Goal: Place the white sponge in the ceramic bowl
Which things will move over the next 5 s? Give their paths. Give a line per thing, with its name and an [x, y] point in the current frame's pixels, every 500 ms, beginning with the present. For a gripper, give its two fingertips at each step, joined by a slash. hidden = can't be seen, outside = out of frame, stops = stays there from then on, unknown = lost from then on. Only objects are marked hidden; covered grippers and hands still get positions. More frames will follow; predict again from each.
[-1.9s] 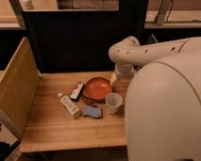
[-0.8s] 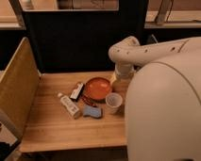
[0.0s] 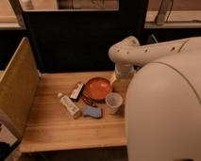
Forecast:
robot's right gripper: [113, 85]/[135, 81] [108, 85]/[129, 78] [91, 89]/[109, 77] [83, 102]/[99, 87] [103, 95]/[122, 84] [105, 89]/[126, 81] [92, 91]/[112, 80] [90, 95]/[109, 82] [80, 103]/[97, 87] [82, 108]/[97, 92] [86, 110]/[101, 96]

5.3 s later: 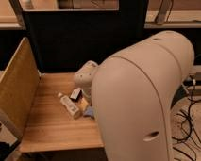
robot's right gripper: [85, 110]/[101, 96] [80, 114]/[95, 100] [84, 118]/[99, 105] [87, 119]/[101, 107] [87, 120]/[101, 108] [91, 117]/[98, 111] [94, 115]/[95, 114] [93, 108]/[94, 107] [93, 92]/[94, 91] [98, 83]/[98, 82] [101, 83]/[106, 79]

